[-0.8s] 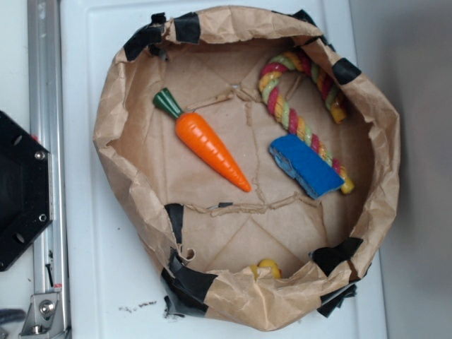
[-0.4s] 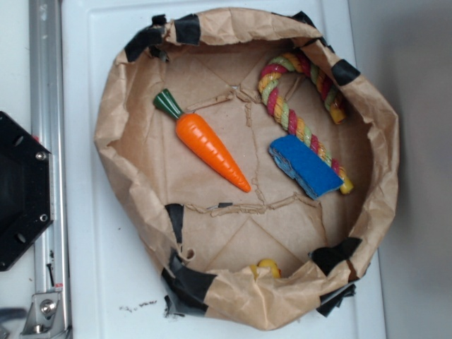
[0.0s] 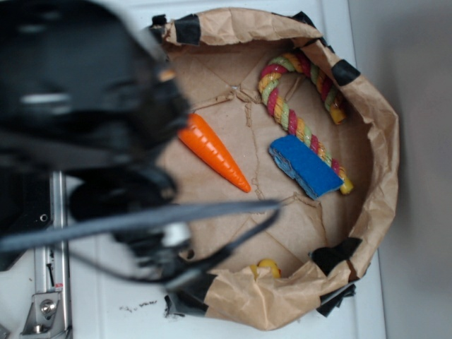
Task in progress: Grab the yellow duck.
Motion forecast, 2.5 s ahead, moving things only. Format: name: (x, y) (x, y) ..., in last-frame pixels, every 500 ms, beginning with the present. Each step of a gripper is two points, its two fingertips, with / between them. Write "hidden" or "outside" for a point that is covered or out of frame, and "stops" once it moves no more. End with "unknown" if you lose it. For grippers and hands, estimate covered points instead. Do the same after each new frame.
yellow rubber duck: (264, 273) (264, 273) (264, 273) (264, 273) (274, 280) (284, 286)
black robot gripper: (95, 208)/(155, 254) (189, 174)/(253, 202) (202, 192)/(262, 210) (209, 207)/(267, 219) (241, 239)/(287, 245) (270, 270)/(304, 270)

